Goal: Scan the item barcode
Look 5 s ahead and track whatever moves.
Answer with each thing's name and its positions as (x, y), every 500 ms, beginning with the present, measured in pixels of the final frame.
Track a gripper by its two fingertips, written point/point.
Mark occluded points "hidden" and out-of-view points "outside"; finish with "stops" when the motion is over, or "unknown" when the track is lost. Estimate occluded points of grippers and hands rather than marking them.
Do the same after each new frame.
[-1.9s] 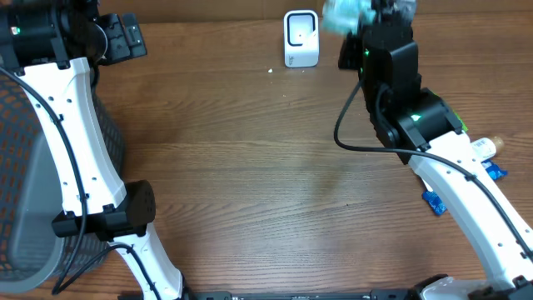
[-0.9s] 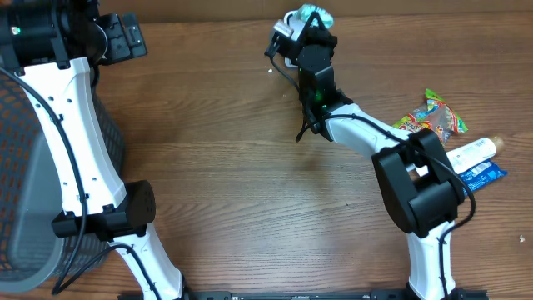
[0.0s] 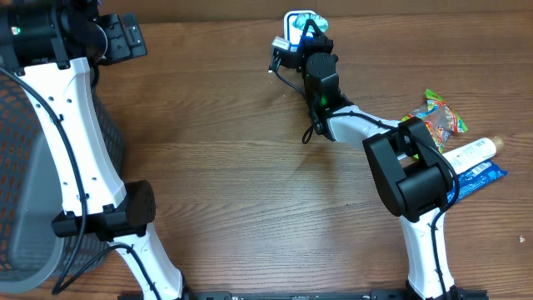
light teal packet: (311, 23) (311, 22) (313, 22) (312, 22) (311, 23) (311, 23) (300, 27) (267, 62) (364, 98) (442, 134) (445, 155)
robot's right gripper: (312, 25)/(312, 25) (311, 24)/(312, 24) (314, 23)/(314, 23) (313, 24)/(313, 24) (311, 25)/(311, 25) (312, 19)/(312, 19) (304, 27)/(304, 27) (275, 68)/(275, 68) (404, 92)/(404, 92) (453, 135)/(474, 154) (421, 118)/(442, 136)

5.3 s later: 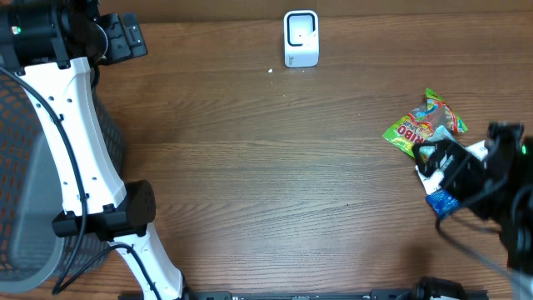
robot's left gripper: (86, 58)/(137, 41) (86, 58)/(137, 42) (86, 58)/(137, 42) (86, 58)/(137, 42) (86, 58)/(137, 42) (86, 58)/(137, 42) (86, 58)/(137, 42) (87, 58)/(137, 42) (108, 49)/(163, 37) (98, 54)/(159, 43) (143, 113)/(191, 109)
robot's right gripper: (413, 148)/(446, 170) (431, 178)/(471, 205) (443, 150)/(492, 164) (419, 155)/(463, 162) (402, 167)/(442, 170) stops

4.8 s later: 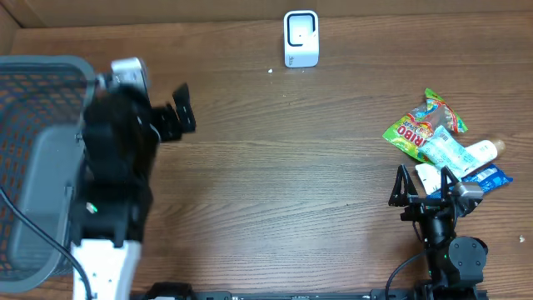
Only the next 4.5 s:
robot's left gripper: (132, 97)/(182, 89) (156, 143)/(203, 146) (162, 165)/(207, 171) (164, 173)/(208, 180) stops

